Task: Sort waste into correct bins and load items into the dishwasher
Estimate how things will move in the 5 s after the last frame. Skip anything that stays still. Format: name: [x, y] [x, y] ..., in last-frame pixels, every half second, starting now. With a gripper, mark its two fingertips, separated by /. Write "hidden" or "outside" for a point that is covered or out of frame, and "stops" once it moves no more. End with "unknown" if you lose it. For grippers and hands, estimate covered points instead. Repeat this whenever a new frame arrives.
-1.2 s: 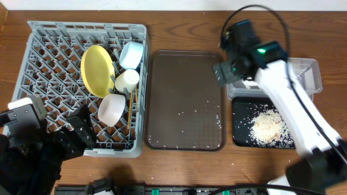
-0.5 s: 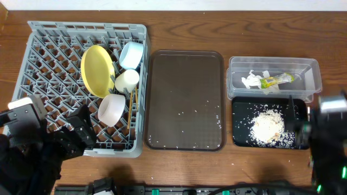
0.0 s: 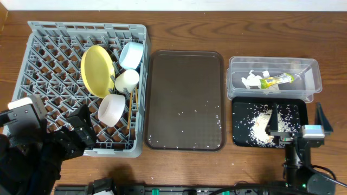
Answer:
robot's left gripper: [61, 112]/[100, 107] [61, 112]/[100, 107] [61, 112]/[100, 107] [61, 112]/[100, 107] [61, 112]/[100, 107] [74, 139]/[111, 136] [84, 109]/[116, 111] [91, 98]/[121, 103] [94, 106]/[121, 107] [103, 110]/[132, 115] [102, 110]/[131, 114]
robot's right gripper: [275, 103]/[314, 102] [258, 107]/[290, 105] [254, 111]/[284, 110] stops

